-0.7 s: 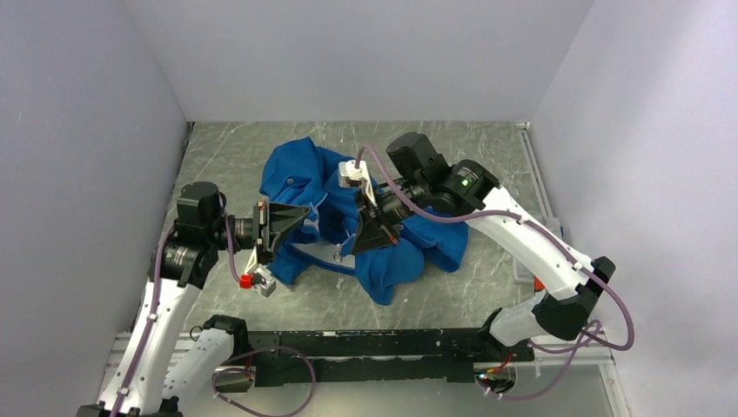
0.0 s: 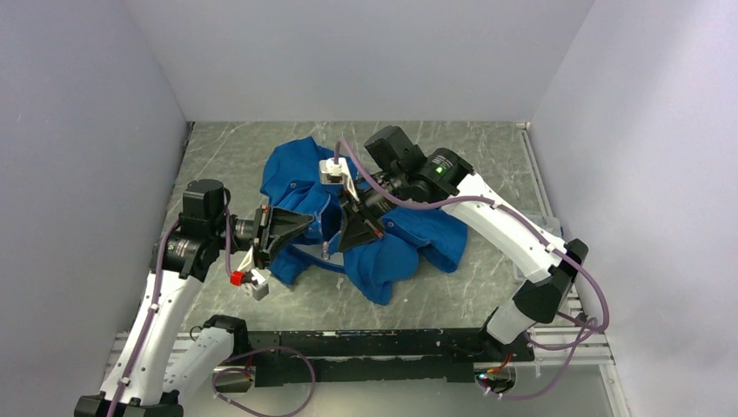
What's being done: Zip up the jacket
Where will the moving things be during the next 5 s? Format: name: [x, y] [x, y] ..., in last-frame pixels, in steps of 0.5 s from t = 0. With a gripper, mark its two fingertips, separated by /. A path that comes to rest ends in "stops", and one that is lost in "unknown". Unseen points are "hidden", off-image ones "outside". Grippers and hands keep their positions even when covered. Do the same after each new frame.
robot's left gripper: [313, 221]/[313, 222] [315, 227]/[315, 227] [317, 231]/[317, 231] [318, 232]/[318, 232] stops

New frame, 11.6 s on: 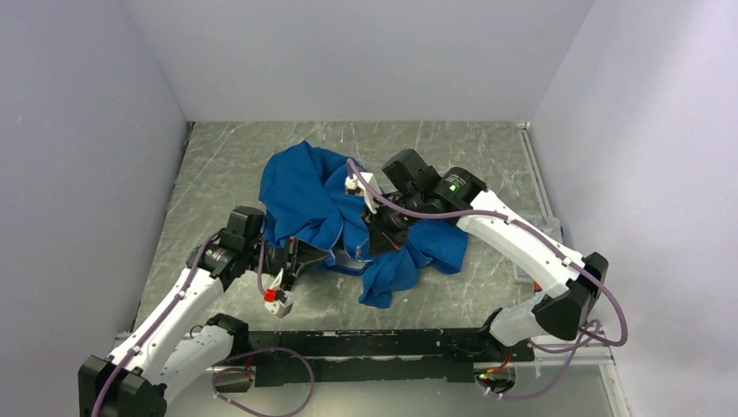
robot's left gripper: [328, 256]/[327, 257] [323, 283]/[311, 300] [329, 288]/[314, 311] [325, 293]/[320, 312] [326, 281]/[323, 298] [307, 256]/[308, 273] [323, 288]/[320, 303] [329, 288]/[326, 302] [330, 288]/[328, 294] [329, 288]/[324, 304] [332, 293]/[330, 300]
robot's right gripper: [370, 252]/[370, 251] [375, 245]/[375, 244] [376, 244]/[377, 243] [377, 244]/[377, 243] [377, 244]/[377, 243] [381, 240]/[381, 239] [383, 243]/[383, 242] [383, 243]/[383, 242] [387, 240]/[387, 239] stops

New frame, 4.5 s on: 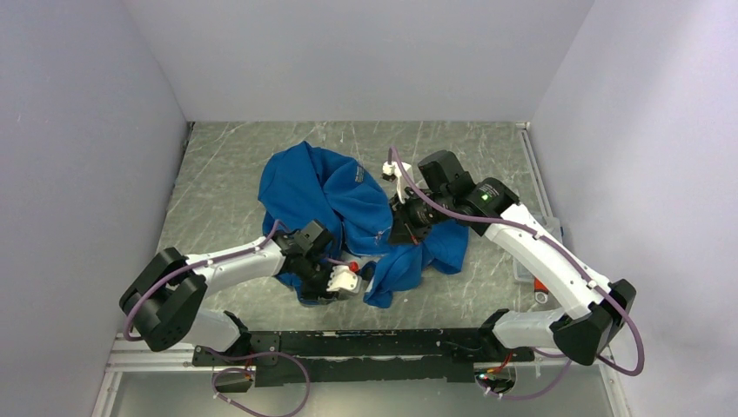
robot's left gripper: [329, 288]/[324, 304] [332, 293]/[330, 300] [331, 290]/[331, 291] [317, 194]/[317, 195] [204, 78]/[204, 79] [316, 178]/[316, 179] [308, 164]/[308, 164] [311, 149]/[311, 149] [319, 197]/[319, 198] [327, 201]/[326, 201] [327, 200]/[326, 201]
robot's right gripper: [389, 241]/[390, 240] [391, 240]/[391, 240] [394, 239]/[395, 239] [394, 203]/[395, 203] [443, 106]/[445, 106] [361, 224]/[361, 224] [346, 199]/[347, 199] [347, 208]/[347, 207] [354, 212]/[354, 211] [352, 224]/[352, 223] [351, 224]/[351, 224]

